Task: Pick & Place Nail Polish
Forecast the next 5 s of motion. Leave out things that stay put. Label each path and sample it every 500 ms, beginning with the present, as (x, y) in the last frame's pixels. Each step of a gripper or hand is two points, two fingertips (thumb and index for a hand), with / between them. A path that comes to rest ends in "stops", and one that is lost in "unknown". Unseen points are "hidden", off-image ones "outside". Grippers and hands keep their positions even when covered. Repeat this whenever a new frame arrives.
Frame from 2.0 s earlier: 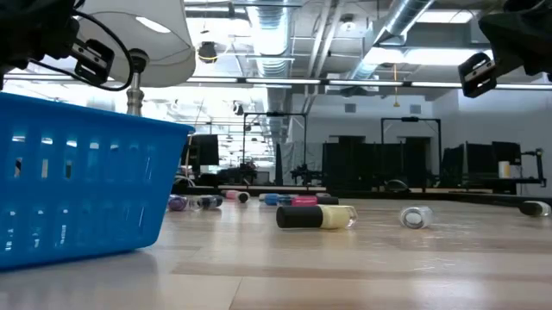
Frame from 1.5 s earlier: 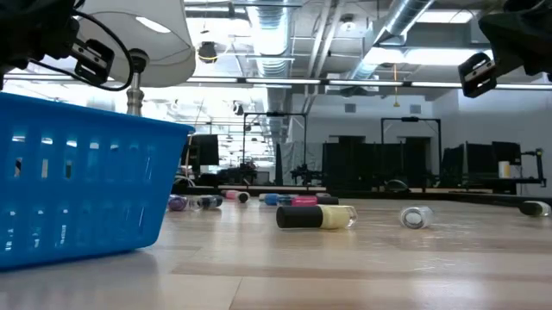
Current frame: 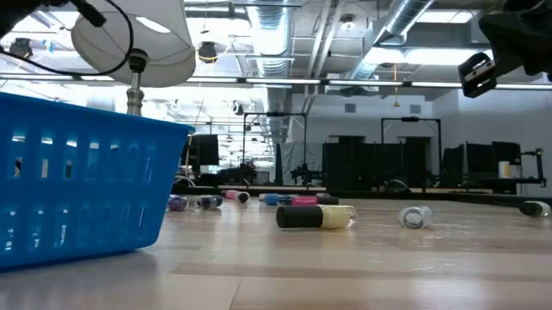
teal nail polish bottle: hidden hidden hidden hidden hidden hidden (147, 70) hidden (41, 114) (11, 191) (17, 222)
robot's left gripper: outside outside (99, 99)/(105, 87) (83, 165)/(96, 161) (84, 200)/(98, 200) (83, 210)/(87, 210) (124, 158)/(126, 156) outside (12, 140)/outside (22, 119)/outside (199, 68)/(195, 52)

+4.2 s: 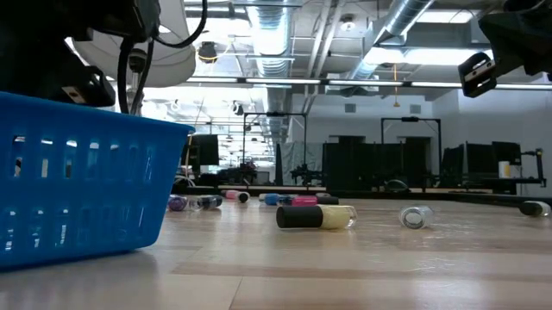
teal nail polish bottle: (22, 162) (4, 211) (26, 226) (41, 226) (41, 226) (41, 226) (41, 226) (41, 226) (41, 226) (39, 226) (30, 226)
purple nail polish bottle: (177, 203) (177, 203) (177, 203) (177, 203) (177, 203) (176, 203) (177, 203) (173, 179) (150, 45) (63, 68) (34, 140)
robot's left gripper: (8, 152)/outside (122, 77)/(117, 47) (211, 93)/(203, 82) (202, 158)/(182, 155) (199, 180)/(176, 181) (194, 197)/(169, 201) (176, 220)/(158, 222) (174, 196)/(169, 197) (146, 20)/(139, 11) (49, 129)/(37, 121) (3, 198)/outside

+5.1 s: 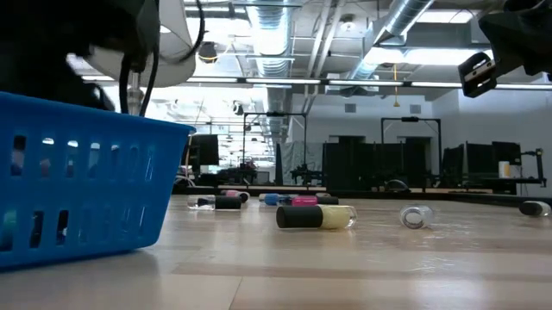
clear nail polish bottle with black cap: (214, 202) (214, 202) (214, 202) (214, 202) (213, 202) (215, 118) (102, 22) (61, 65) (45, 142) (52, 160) hidden
robot's left gripper: (12, 173)/outside (200, 87)/(200, 68) (229, 161)/(229, 154) (239, 209)/(238, 208) (236, 213)/(236, 213) (240, 143)/(241, 141) outside (103, 144)/(94, 139) (93, 187)/(83, 186) (111, 185)/(87, 180) (220, 59)/(224, 40)

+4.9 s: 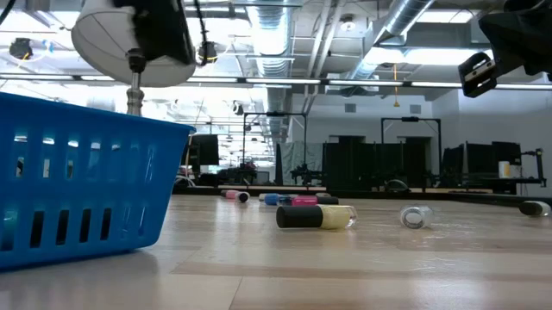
light pink nail polish bottle: (230, 195) (230, 195) (230, 195) (230, 195) (230, 195) (229, 195) (229, 195) (229, 129) hidden (33, 93) (27, 137)
robot's left gripper: (197, 67)/(193, 39) (224, 108)/(232, 102) (236, 149)/(239, 148) (241, 181)/(242, 181) (226, 192)/(225, 192) (227, 193)/(226, 193) (218, 200)/(218, 200) (231, 136)/(231, 135) (176, 5)/outside (42, 100)/(20, 90) (20, 174)/outside

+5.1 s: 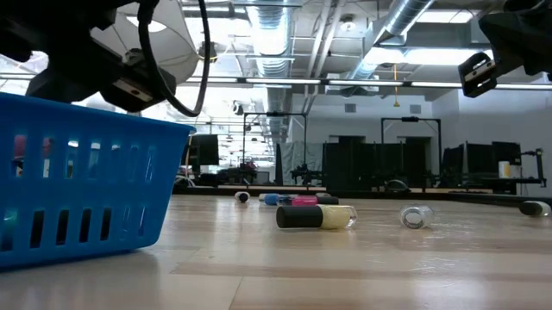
off-white nail polish bottle with black cap: (242, 197) (242, 197) (242, 197) (242, 197) (242, 197) (242, 197) (240, 196) (260, 195) (298, 195) stops
robot's left gripper: (16, 173)/outside (127, 87)/(102, 71) (247, 92)/(253, 87) (251, 162)/(271, 155) (244, 168)/(269, 159) (229, 203)/(256, 198) (226, 203)/(245, 200) (229, 201)/(234, 201) (243, 157)/(245, 156) (258, 62)/(265, 52) outside
robot's right gripper: (482, 23)/(482, 23) (482, 23)/(482, 23) (482, 22)/(482, 22) (482, 23)/(482, 23) (482, 23)/(482, 23) (482, 23)/(482, 23) (482, 23)/(482, 23) (482, 23)/(482, 23) (482, 23)/(482, 23) (482, 23)/(482, 23) outside

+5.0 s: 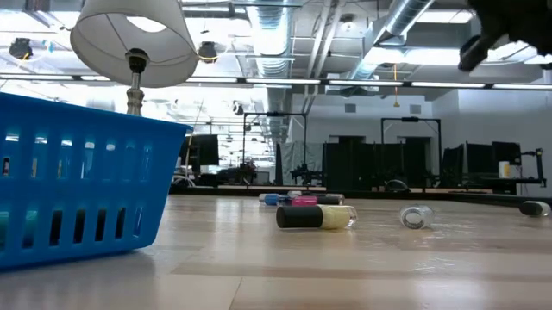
off-white nail polish bottle with black cap: (298, 195) (298, 195) (298, 195) (298, 195) (298, 195) (298, 195) (298, 195) (298, 195) (305, 195) (316, 195) (317, 195)
human hand: outside outside outside outside outside outside (490, 39)/(474, 114) (498, 69)/(499, 141) outside outside outside
robot's left gripper: outside outside (147, 15)/(147, 15) (142, 43)/(142, 43) (141, 49)/(141, 49) (141, 49)/(141, 49) (141, 49)/(141, 49) (141, 49)/(141, 49) (141, 49)/(141, 49) (141, 49)/(141, 49) (144, 81)/(144, 81)
robot's right gripper: outside outside outside (360, 16)/(360, 16) (312, 84)/(313, 84) (291, 138)/(290, 134) (301, 176)/(297, 174) (301, 176)/(300, 175) (298, 198)/(298, 198) (306, 179)/(306, 179) (308, 160)/(315, 162)

